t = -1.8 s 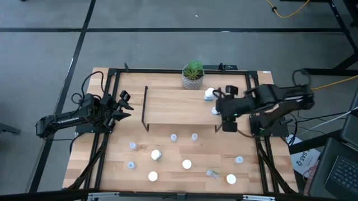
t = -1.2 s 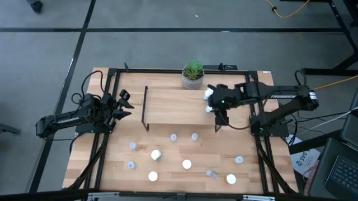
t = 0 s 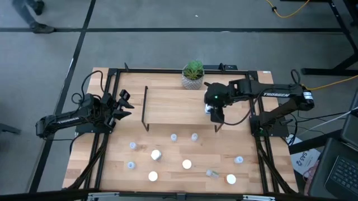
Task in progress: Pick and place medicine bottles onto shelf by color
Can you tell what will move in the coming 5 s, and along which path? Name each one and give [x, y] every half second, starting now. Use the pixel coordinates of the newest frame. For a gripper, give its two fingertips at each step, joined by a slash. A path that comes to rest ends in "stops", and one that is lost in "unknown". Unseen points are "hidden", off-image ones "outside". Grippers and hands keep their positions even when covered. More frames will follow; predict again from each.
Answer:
white medicine bottle: [157, 155] [157, 155] [157, 155] [157, 155] [157, 155] [157, 155] [156, 155] [169, 150] [182, 147] stops
robot's left gripper: [134, 108]/[131, 113] [136, 109]/[133, 113] [133, 115]/[130, 120] [146, 138]/[143, 142] [144, 151]/[143, 156] [145, 155]/[144, 160] [149, 153]/[149, 158] [168, 150]/[167, 154] [179, 148]/[178, 152] [155, 144]/[153, 149] [136, 141]/[134, 147]
robot's right gripper: [208, 111]/[209, 102] [205, 117]/[204, 106] [216, 135]/[214, 123] [220, 135]/[218, 123] [222, 134]/[222, 122] [223, 138]/[223, 127] [223, 140]/[223, 128] [223, 140]/[223, 128] [223, 140]/[222, 129] [213, 146]/[212, 134] [192, 150]/[190, 138]

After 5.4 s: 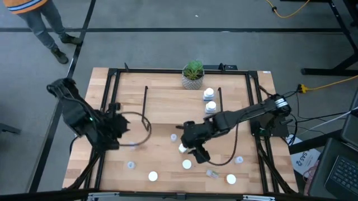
white medicine bottle: [183, 148] hidden hidden hidden hidden hidden hidden hidden [211, 119] stops
robot's right gripper: [188, 153]/[184, 143] [185, 151]/[181, 141] [185, 151]/[181, 140] [185, 153]/[181, 141] [186, 152]/[180, 142] [186, 151]/[184, 144] [203, 142]/[201, 134] [220, 127]/[220, 119] [213, 122]/[214, 115] [211, 122]/[213, 112] [212, 122]/[213, 112]

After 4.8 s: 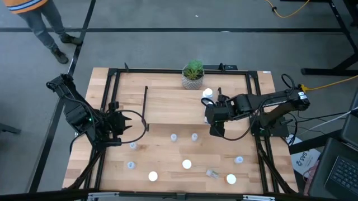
robot's left gripper: [132, 120]/[132, 126] [132, 120]/[132, 126] [132, 120]/[132, 126] [132, 120]/[132, 126] [132, 120]/[132, 126] [137, 120]/[138, 126] [174, 103]/[175, 108] [193, 82]/[193, 82] [199, 84]/[199, 84] [201, 90]/[201, 90] [204, 92]/[204, 92]
robot's right gripper: [211, 122]/[213, 112] [213, 121]/[215, 112] [214, 118]/[216, 109] [197, 93]/[199, 84] [193, 90]/[195, 82] [210, 115]/[211, 106] [229, 112]/[231, 102] [230, 123]/[230, 112] stops

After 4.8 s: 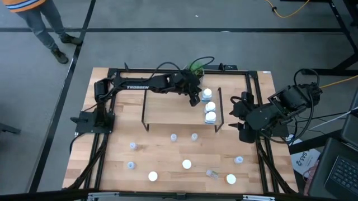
robot's left gripper: [202, 91]/[202, 91] [204, 92]/[204, 92] [198, 96]/[198, 96] [201, 95]/[201, 95] [204, 95]/[204, 95] [205, 96]/[205, 96] [195, 97]/[195, 97] [170, 106]/[170, 106] [137, 112]/[137, 112] [122, 112]/[122, 112] [120, 111]/[120, 111]
robot's right gripper: [229, 126]/[230, 115] [229, 126]/[230, 115] [229, 126]/[230, 115] [229, 126]/[230, 115] [229, 126]/[230, 115] [229, 126]/[230, 115] [229, 126]/[230, 116] [214, 136]/[215, 127] [210, 136]/[212, 127] [208, 132]/[212, 124] [207, 126]/[211, 118]

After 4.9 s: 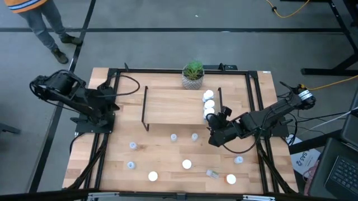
robot's left gripper: [120, 110]/[120, 110] [122, 114]/[122, 114] [124, 114]/[124, 114] [124, 114]/[124, 114] [126, 112]/[126, 112] [128, 111]/[128, 111] [129, 111]/[129, 111] stops
robot's right gripper: [207, 127]/[211, 119] [207, 124]/[211, 116] [214, 147]/[215, 138] [236, 161]/[241, 154] [231, 182]/[235, 175] [225, 185]/[228, 176] [233, 181]/[236, 173] [227, 186]/[232, 176] [236, 190]/[239, 176] [230, 186]/[232, 173] [230, 185]/[232, 172]

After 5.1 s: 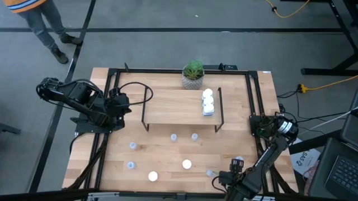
robot's right gripper: [230, 184]/[231, 172] [227, 181]/[229, 172] [223, 178]/[225, 169] [196, 144]/[197, 134] [188, 103]/[189, 95] [190, 103]/[191, 95] [191, 103]/[192, 95] [190, 102]/[191, 93] [190, 121]/[191, 112] [191, 172]/[188, 160] [186, 174]/[185, 163]

